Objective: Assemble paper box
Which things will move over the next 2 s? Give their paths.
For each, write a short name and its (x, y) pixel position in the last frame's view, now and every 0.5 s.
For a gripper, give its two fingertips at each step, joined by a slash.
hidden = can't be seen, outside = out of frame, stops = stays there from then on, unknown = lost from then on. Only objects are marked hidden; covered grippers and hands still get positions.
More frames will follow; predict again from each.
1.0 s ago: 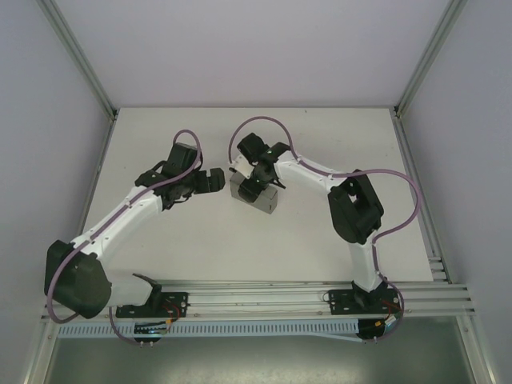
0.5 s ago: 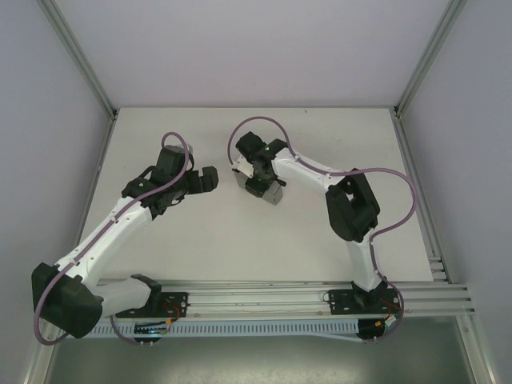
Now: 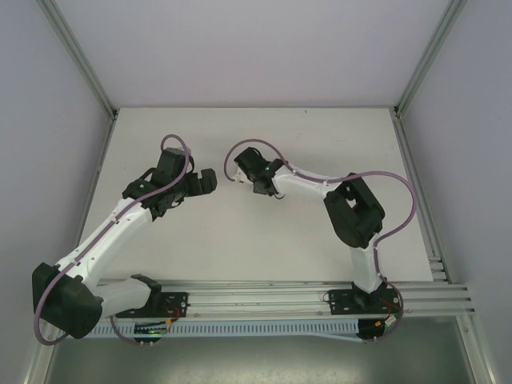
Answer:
robot's left gripper: (180, 179)/(209, 175) (182, 181)/(211, 176) (181, 177)/(210, 172) (150, 170)/(179, 167) (141, 172)/(169, 166)
robot's right gripper: (265, 177)/(268, 166) (266, 197)/(269, 171) (274, 179)/(291, 155) (343, 168)/(372, 173) (343, 167)/(369, 172)

